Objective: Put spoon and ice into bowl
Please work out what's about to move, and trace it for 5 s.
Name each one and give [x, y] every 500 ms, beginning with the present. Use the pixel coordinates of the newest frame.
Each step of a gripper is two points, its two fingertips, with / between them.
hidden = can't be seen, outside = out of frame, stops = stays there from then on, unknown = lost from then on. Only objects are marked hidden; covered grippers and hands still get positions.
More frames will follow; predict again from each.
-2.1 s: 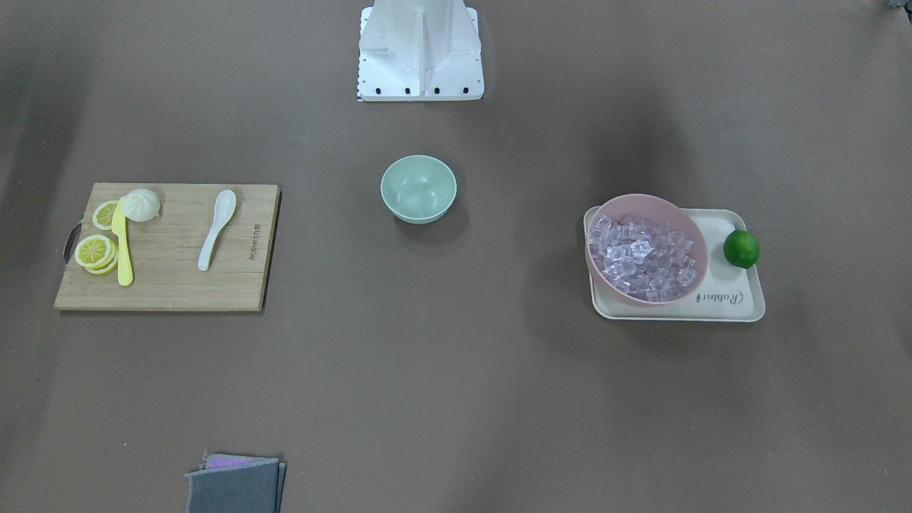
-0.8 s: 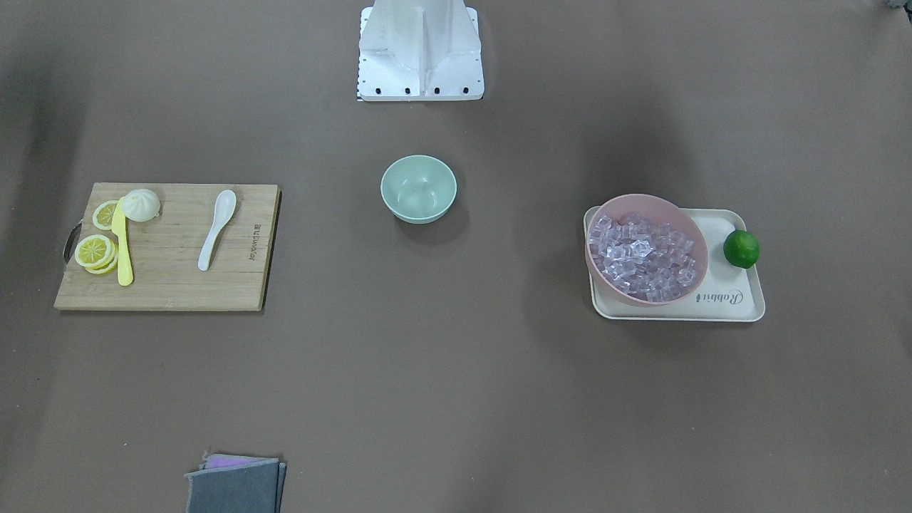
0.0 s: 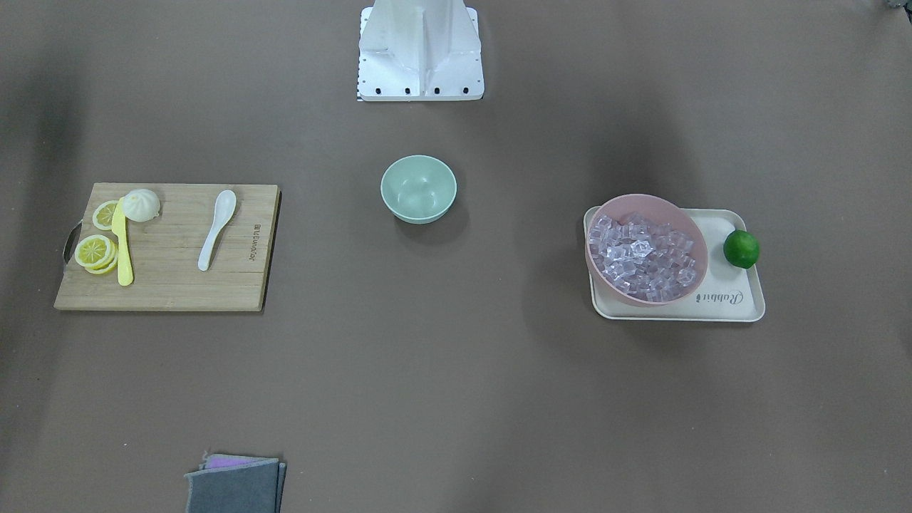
clear ice cube: [641, 249] [641, 249] [641, 249] [641, 249] [641, 249] [641, 249] [641, 249] [613, 239] [568, 222] [516, 206] [451, 190]
robot's left gripper: outside outside/[883, 204] [800, 238]/[745, 206] [706, 242]/[660, 209] [680, 259]/[640, 228] [665, 262]/[629, 233] [654, 259]/[632, 242] [644, 255]/[630, 242] [612, 238]/[597, 226] [502, 208]/[489, 196] [426, 187]/[413, 176]
robot's right gripper: outside outside outside [27, 212]/outside [34, 212]/outside [36, 212]/outside stops

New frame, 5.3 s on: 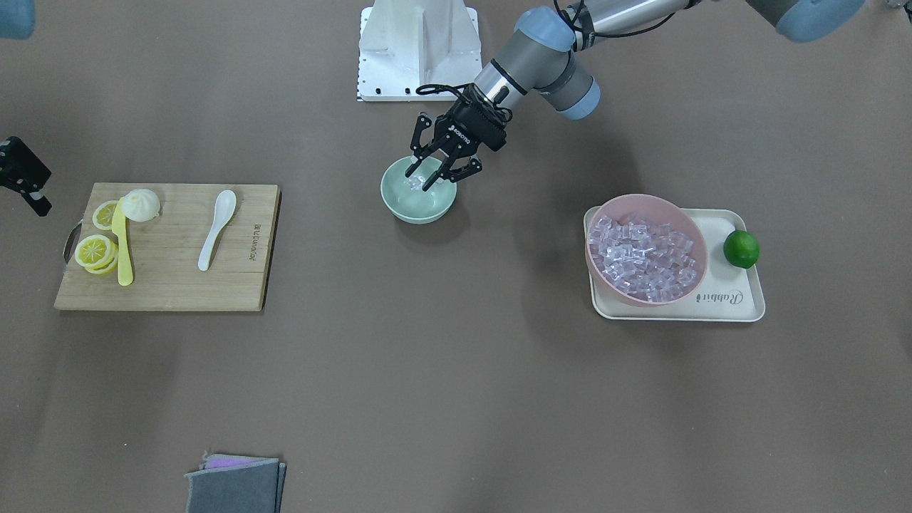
clear ice cube: [416, 181] [425, 192] [430, 200] stops
robot's left gripper: [421, 189]/[406, 177] [430, 184]/[393, 150] [508, 203]/[462, 171] [769, 234]/[712, 208] outside/[909, 211] outside stops
robot's right gripper: [44, 213]/outside [48, 213]/outside [89, 222]/[23, 225] [148, 229]/[87, 227] [217, 232]/[164, 227] [238, 253]/[196, 250] [225, 250]/[201, 249] [218, 243]/[197, 241] [219, 244]/[201, 242] [219, 244]/[205, 242] [239, 232]/[230, 231]

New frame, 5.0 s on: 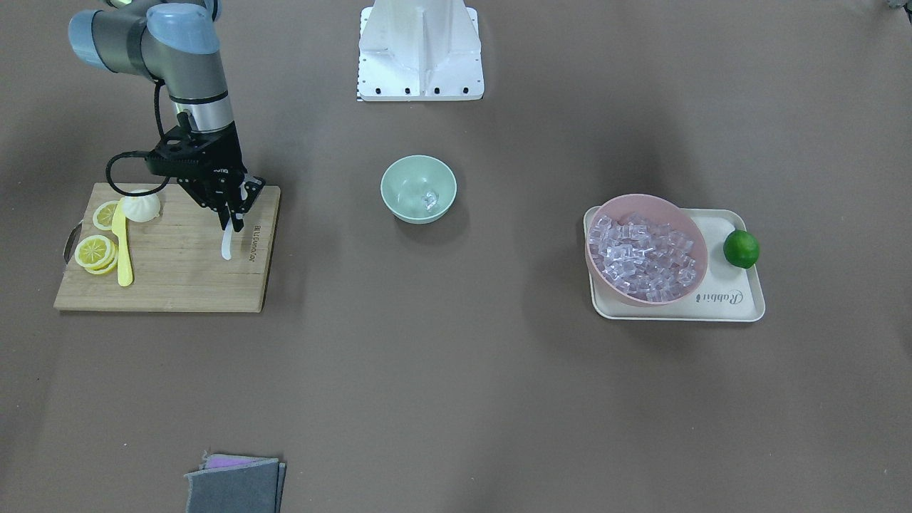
white spoon: [229, 218] [296, 213] [363, 208] [400, 206] [407, 207] [415, 208] stops
robot's left gripper: outside outside outside outside outside outside outside outside/[907, 176] outside/[906, 162] stops
robot's right gripper: [238, 232]/[229, 231] [300, 214]/[291, 210] [369, 211]/[363, 206] [400, 217]/[394, 211] [408, 219]/[379, 198] [380, 216]/[330, 193] [286, 224]/[223, 208] [173, 235]/[100, 233] [18, 228]/outside outside outside

